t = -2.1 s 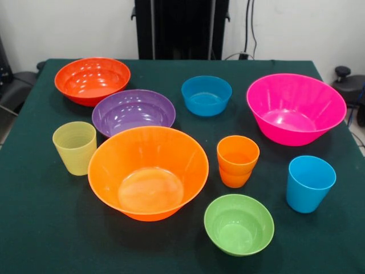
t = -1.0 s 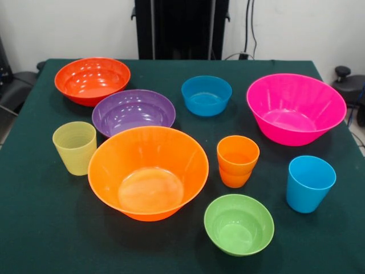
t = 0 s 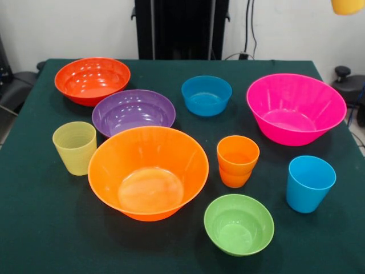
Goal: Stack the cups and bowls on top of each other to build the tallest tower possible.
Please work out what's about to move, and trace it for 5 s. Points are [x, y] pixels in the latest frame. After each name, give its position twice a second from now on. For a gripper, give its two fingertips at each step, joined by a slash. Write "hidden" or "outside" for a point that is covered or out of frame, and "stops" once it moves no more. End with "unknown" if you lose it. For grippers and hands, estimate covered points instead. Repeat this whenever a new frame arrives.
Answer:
golden yellow cup: [347, 0] [334, 32] [324, 50] [321, 53] [320, 53] [315, 55] [309, 58] [317, 49] [332, 37] [342, 25] [340, 18]
gripper: outside [356, 33]/[356, 33] [342, 56]/[342, 56] [338, 58]/[338, 58] [341, 55]/[341, 55] [332, 61]/[332, 61] [325, 64]/[325, 64] [334, 54]/[334, 54] [350, 42]/[350, 42] [362, 29]/[362, 29] [357, 23]/[357, 23]

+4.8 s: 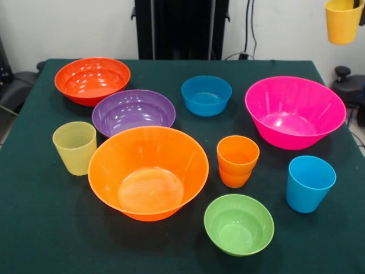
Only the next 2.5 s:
golden yellow cup: [343, 20] [335, 16] [332, 0] hidden [320, 1] [315, 43]
gripper: [362, 24]/[362, 24] [354, 20]/[354, 20] outside outside [341, 1]/[341, 1] [333, 49]/[333, 49]

